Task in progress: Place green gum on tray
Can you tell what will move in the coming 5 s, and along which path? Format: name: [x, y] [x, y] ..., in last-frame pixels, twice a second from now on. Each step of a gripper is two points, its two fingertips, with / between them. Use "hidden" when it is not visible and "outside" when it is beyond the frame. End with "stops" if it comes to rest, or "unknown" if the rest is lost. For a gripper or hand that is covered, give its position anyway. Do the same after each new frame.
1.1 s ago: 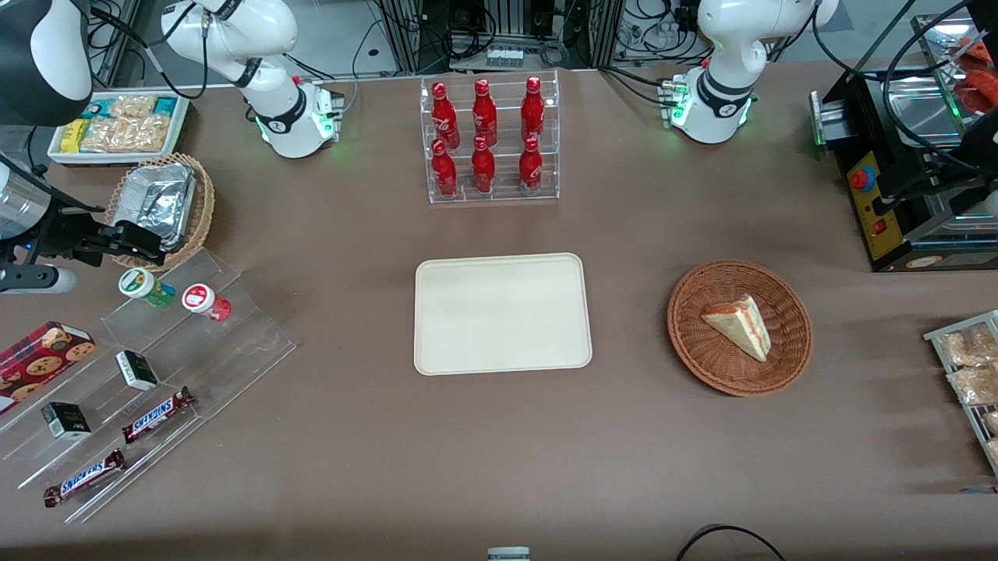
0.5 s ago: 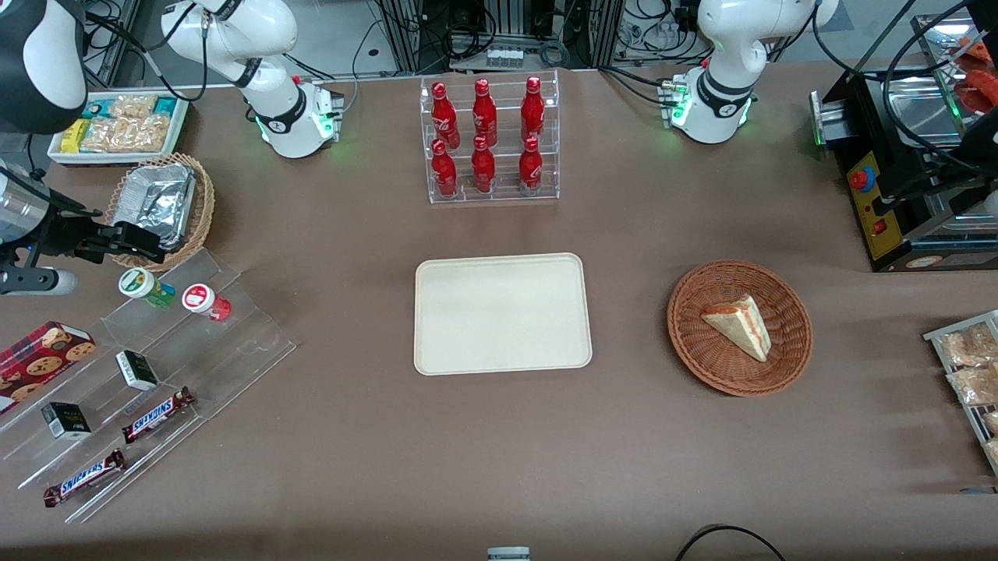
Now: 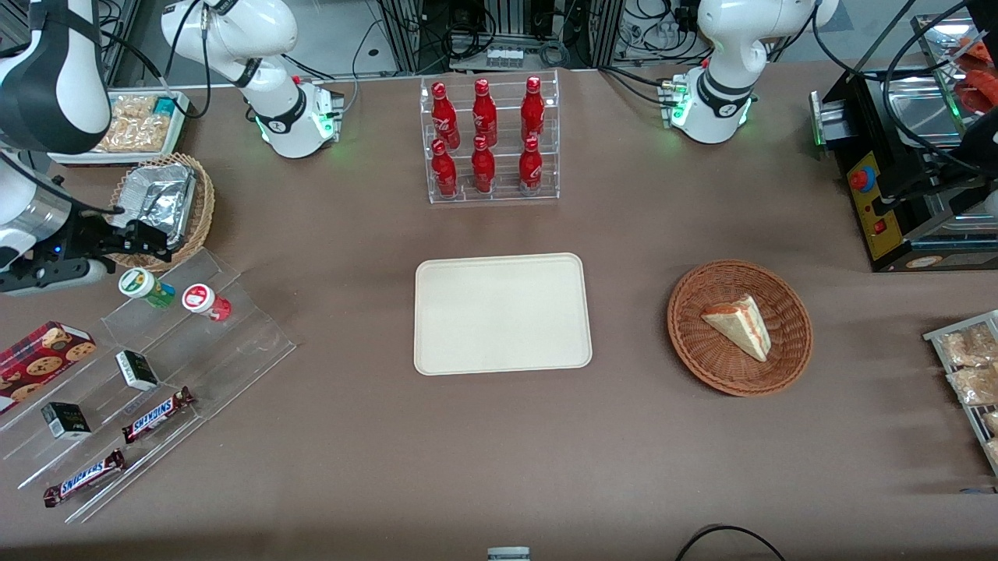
green gum canister with white lid: [147, 287] [147, 287] [147, 287] [147, 287] [147, 287] [153, 285] [199, 275] [246, 266] [296, 259] [367, 274] [439, 288]
gripper: [117, 268]/[168, 258] [106, 273]/[155, 250] [103, 281]/[150, 258] [111, 292]/[158, 270] [114, 295]/[160, 274] [129, 293]/[157, 280] [108, 288]/[138, 272] [160, 273]/[192, 257] [276, 255]/[309, 248] [385, 273]/[416, 273] [473, 290]/[500, 292]

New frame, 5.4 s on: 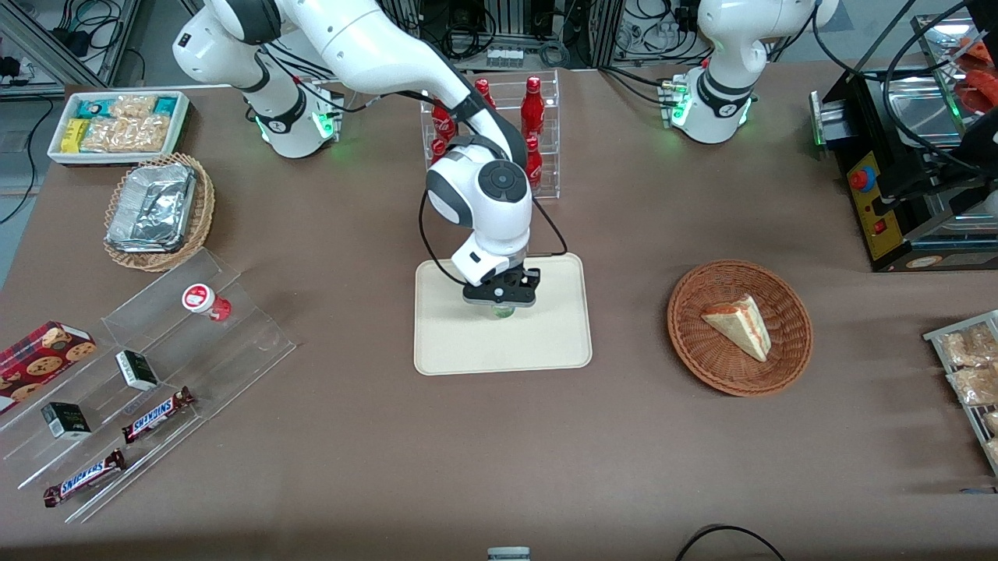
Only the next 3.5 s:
gripper: [490, 296]/[517, 298] [489, 297]/[514, 299] [482, 295]/[522, 298] [420, 286]/[469, 287] [267, 259]/[320, 257] [150, 253]/[202, 252] [135, 258]/[187, 260] [117, 278]/[169, 281]

